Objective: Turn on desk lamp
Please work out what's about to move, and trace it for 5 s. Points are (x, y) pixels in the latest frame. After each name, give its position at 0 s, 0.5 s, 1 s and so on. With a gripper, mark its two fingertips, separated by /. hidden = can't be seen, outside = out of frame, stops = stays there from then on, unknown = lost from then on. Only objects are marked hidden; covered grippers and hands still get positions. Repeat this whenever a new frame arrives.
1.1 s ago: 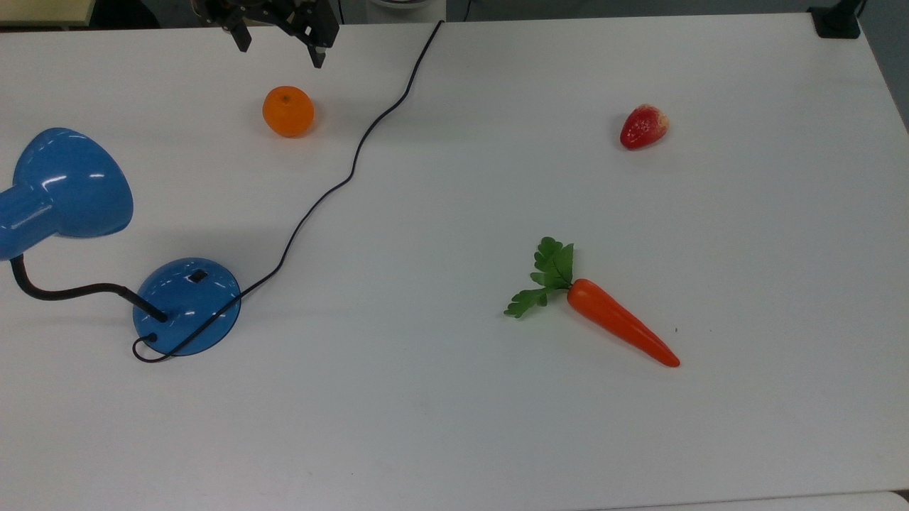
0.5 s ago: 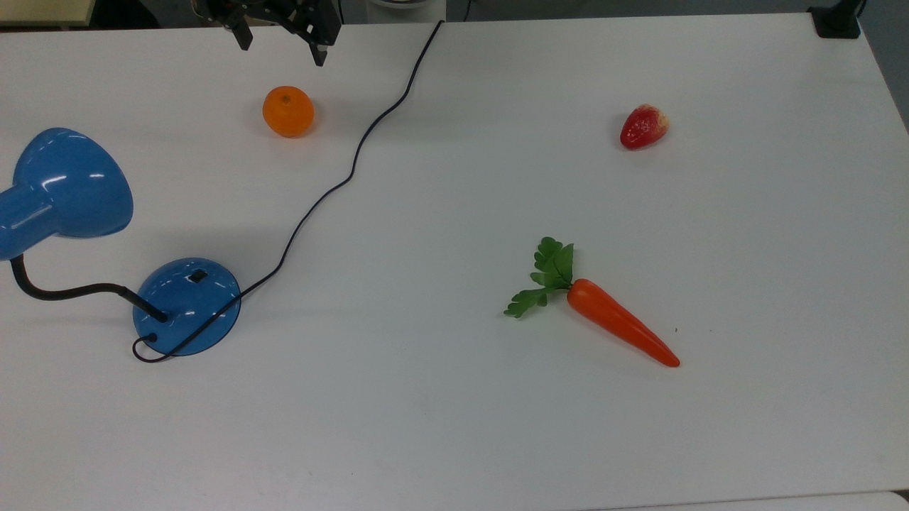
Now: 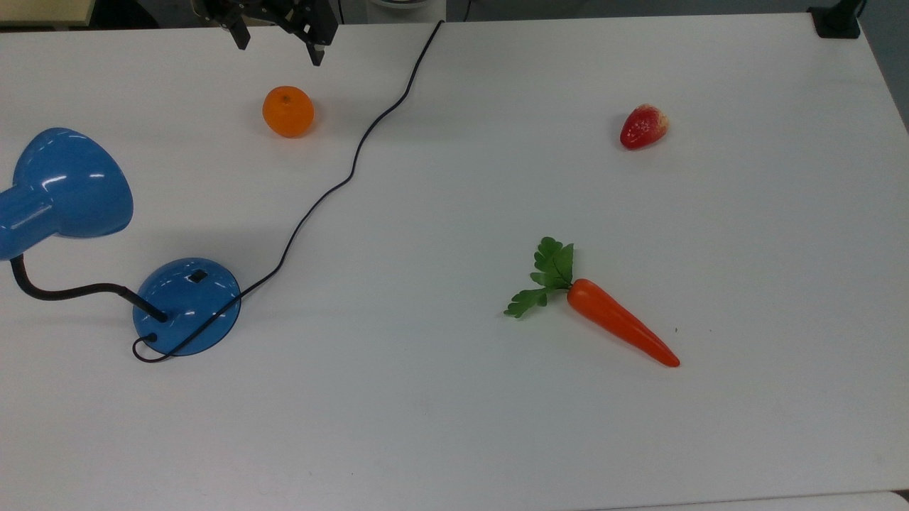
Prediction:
gripper: (248, 45)/(315, 60) (244, 48)/(295, 60) (239, 68)/(240, 68) (212, 89)/(213, 89) (193, 137)/(194, 137) (190, 190)/(190, 190) (187, 216)/(187, 217) (184, 240)/(184, 240) (197, 264)/(198, 264) (203, 268)/(203, 269) (207, 274)/(207, 274)

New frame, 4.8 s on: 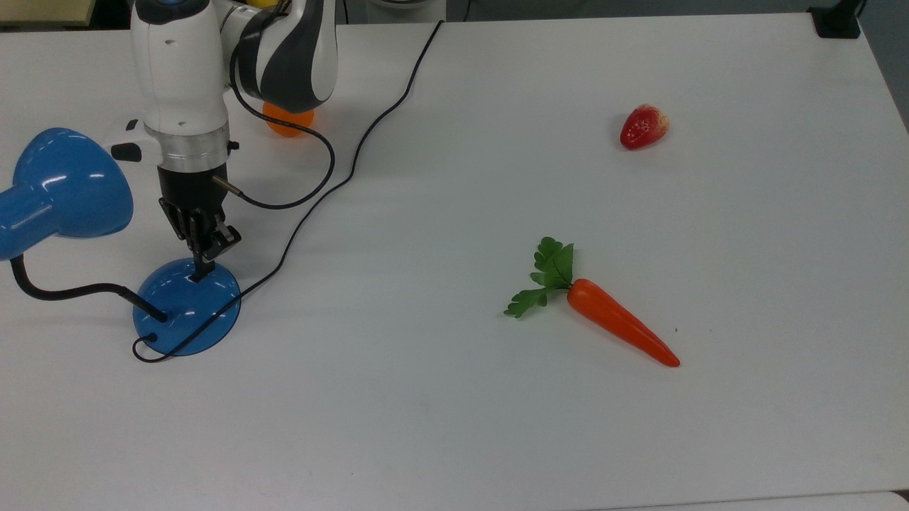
gripper: (206, 271)/(206, 271) (200, 280)/(200, 281) (197, 280)/(198, 280) (191, 278)/(191, 278) (190, 277)/(191, 278) (188, 282)/(188, 282) (188, 282)/(188, 282) (196, 276)/(196, 276) (227, 215)/(227, 215) (272, 150)/(276, 151) (291, 96)/(311, 100)

